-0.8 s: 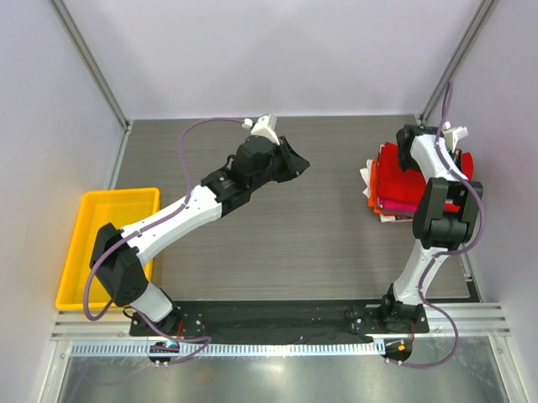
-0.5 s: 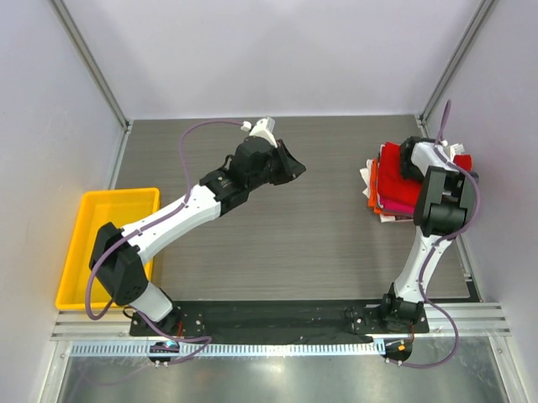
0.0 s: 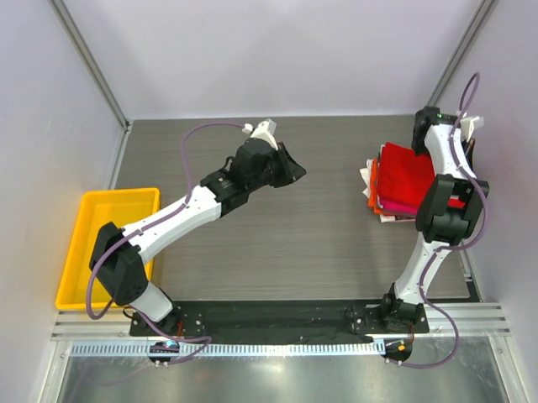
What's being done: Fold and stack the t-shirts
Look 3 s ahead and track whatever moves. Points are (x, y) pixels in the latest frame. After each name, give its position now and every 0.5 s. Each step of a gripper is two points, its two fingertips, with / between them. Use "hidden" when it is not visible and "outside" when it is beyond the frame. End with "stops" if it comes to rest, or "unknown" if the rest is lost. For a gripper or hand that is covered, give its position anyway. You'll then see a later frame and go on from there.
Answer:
robot's left gripper: (302, 171)/(305, 170) (304, 173)/(306, 172) (297, 174)/(300, 174) (264, 177)/(267, 176) (224, 219)/(242, 214) (206, 236)/(233, 233) (207, 229)/(234, 228)
robot's right gripper: (473, 181)/(473, 181) (466, 178)/(466, 178) (475, 162)/(475, 162) (409, 157)/(409, 157) (347, 205)/(355, 208) (333, 226)/(354, 233) (333, 221)/(353, 225)

